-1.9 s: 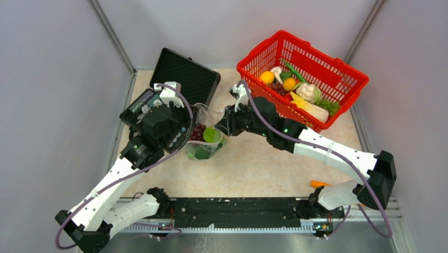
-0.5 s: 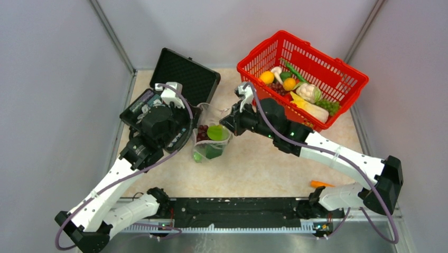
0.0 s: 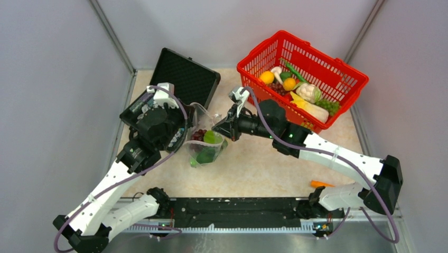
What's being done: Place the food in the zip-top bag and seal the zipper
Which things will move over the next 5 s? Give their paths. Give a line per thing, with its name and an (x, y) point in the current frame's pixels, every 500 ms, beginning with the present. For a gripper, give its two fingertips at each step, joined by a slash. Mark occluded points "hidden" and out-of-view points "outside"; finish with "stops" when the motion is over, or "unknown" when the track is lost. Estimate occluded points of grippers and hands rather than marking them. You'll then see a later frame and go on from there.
clear zip-top bag with produce: (206, 137) (213, 134) stops
orange fruit: (289, 84) (289, 84) (289, 84) (289, 84) (289, 84) (289, 84) (288, 87) (292, 81) (287, 82) (271, 89) (242, 111)
robot's left gripper: (195, 106)/(195, 106) (204, 111)/(204, 111) (212, 113)/(212, 113) (212, 113)/(212, 113) (213, 114)/(213, 114) (212, 116)/(212, 116) (211, 116)/(211, 116) (212, 116)/(212, 116) stops
robot's right gripper: (212, 128)/(212, 128) (230, 115)/(230, 115) (239, 112)/(249, 107) (291, 71)/(306, 72) (286, 71)/(299, 73) (282, 80)/(294, 81) (283, 86)/(293, 86) (285, 85)/(294, 85) (284, 78)/(294, 79) (280, 71)/(288, 69) (233, 114)/(238, 107)

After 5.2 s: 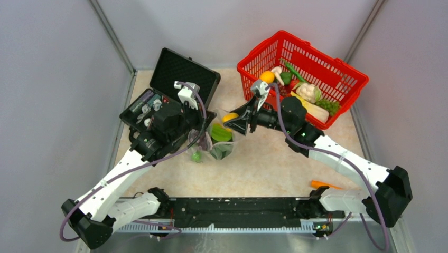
clear zip-top bag with produce: (215, 137) (214, 137) (213, 136) (212, 136) (210, 134) (207, 133) (206, 133) (210, 138) (208, 137) (204, 135) (200, 133)
orange fruit: (231, 120) (223, 125) (218, 128) (214, 131) (210, 132) (204, 134) (200, 137) (197, 141) (195, 141) (193, 139) (192, 137)
robot's left gripper: (215, 114)/(215, 114) (215, 113)/(215, 113) (212, 112)/(212, 112) (209, 111)/(209, 111) (201, 109)/(201, 109) (190, 107)/(190, 107) stops
robot's right gripper: (224, 122)/(229, 114) (215, 129)/(220, 121) (212, 134)/(216, 124) (210, 136)/(214, 125) (204, 136)/(210, 123) (222, 112)/(232, 104) (218, 119)/(221, 117) (203, 126)/(204, 125) (210, 118)/(210, 118) (204, 121)/(204, 121) (205, 119)/(205, 118)

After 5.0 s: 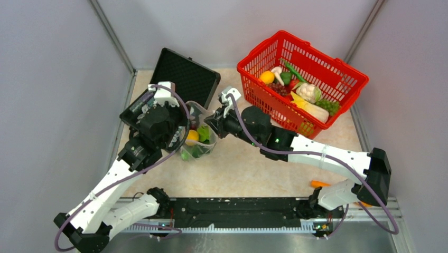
clear zip-top bag with produce: (199, 133) (204, 134) (211, 135) (214, 137) (214, 140) stops
orange fruit: (192, 137) (198, 138) (206, 140) (208, 142) (210, 145) stops
white cauliflower with green leaves: (309, 93) (309, 93) (309, 93) (309, 93) (309, 93) (309, 93) (309, 93) (309, 93) (309, 93) (310, 93) (308, 84)
robot's left gripper: (190, 104)/(190, 104) (202, 104)/(202, 104) (210, 108)/(210, 108) (213, 113)/(213, 113) (213, 115)/(213, 115) (210, 115)/(210, 115) stops
robot's right gripper: (204, 119)/(205, 119) (218, 112)/(220, 111) (242, 102)/(250, 98) (295, 66)/(309, 67) (290, 71)/(302, 72) (286, 72)/(298, 70) (289, 65)/(303, 65) (284, 76)/(298, 76) (304, 81)/(322, 84) (304, 90)/(314, 92) (312, 80)/(313, 80)

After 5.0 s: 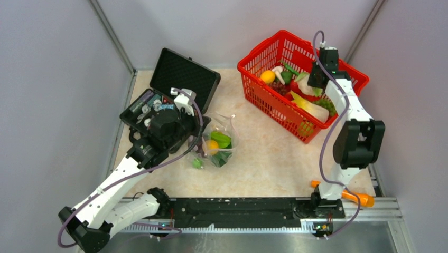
white cauliflower with green leaves: (309, 85) (303, 71) (288, 69) (248, 103) (230, 127) (223, 137) (219, 137) (219, 133) (217, 132) (217, 128) (216, 128)
robot's left gripper: (210, 118)/(210, 118) (211, 119)/(211, 119) (212, 119)/(212, 119) (214, 118)/(214, 118) (214, 117)/(214, 117) (216, 118)/(216, 118) (218, 119)/(218, 119) (220, 117)/(220, 117) (218, 114)/(218, 114) (217, 112)/(217, 112) (214, 110)/(214, 110)
robot's right gripper: (311, 83)/(312, 83) (308, 73)/(309, 73) (296, 71)/(297, 71) (256, 103)/(256, 103) (242, 126)/(242, 125) (225, 137)/(225, 136) (227, 128)/(228, 128) (219, 134)/(220, 133) (221, 126)/(222, 125) (211, 127)/(213, 124) (219, 126)/(228, 112)

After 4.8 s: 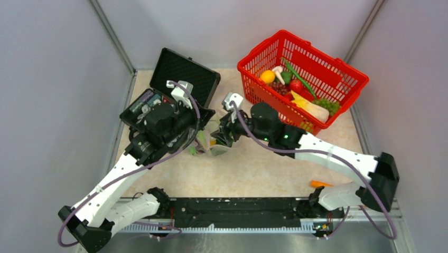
clear zip-top bag with produce: (212, 136) (214, 135) (215, 136) (214, 141) (215, 147) (219, 151) (223, 154) (230, 140) (237, 133) (240, 131) (240, 129)
orange fruit: (211, 142) (211, 141) (210, 142) (208, 147) (209, 153) (213, 157) (218, 161) (226, 148) (233, 143) (237, 141) (237, 140)
white cauliflower with green leaves: (216, 128) (216, 128) (215, 129) (215, 135) (217, 141) (220, 144) (223, 147) (230, 132) (235, 126) (237, 124) (237, 122)
robot's left gripper: (215, 111)/(215, 111) (214, 110)/(214, 110) (210, 111)/(210, 111) (214, 120)/(214, 120) (217, 129)/(217, 129) (223, 132)/(223, 132) (223, 131)/(223, 131) (205, 109)/(221, 126) (205, 125)/(220, 138) (227, 140)/(243, 158) (233, 138)/(248, 148)
robot's right gripper: (211, 133)/(219, 121) (230, 115)/(240, 106) (245, 115)/(254, 101) (248, 138)/(252, 120) (246, 144)/(246, 126) (240, 151)/(238, 139) (238, 142)/(237, 141) (241, 117)/(242, 117) (251, 108)/(251, 107) stops

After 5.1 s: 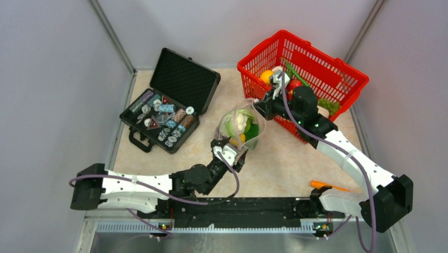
orange fruit: (237, 140) (235, 138) (225, 136) (227, 138) (233, 143) (235, 144) (234, 143) (233, 142) (231, 140) stops
white cauliflower with green leaves: (237, 122) (237, 120) (231, 120) (233, 127) (236, 128) hidden hidden hidden hidden (245, 127) (245, 127)
robot's left gripper: (233, 138)/(248, 149) (239, 138)/(239, 138) (204, 117)/(204, 117) (205, 129)/(205, 129) (194, 111)/(215, 126) (243, 106)/(254, 129) (250, 110)/(265, 130) (241, 110)/(255, 128) (237, 104)/(252, 126) (240, 107)/(251, 125) (246, 118)/(249, 123)
robot's right gripper: (252, 104)/(253, 104) (253, 106)/(254, 105) (257, 107)/(258, 106) (259, 118)/(259, 117) (256, 120)/(256, 119) (256, 115)/(256, 114) (257, 114)/(257, 114) (258, 115)/(258, 114) (258, 116)/(258, 116) stops

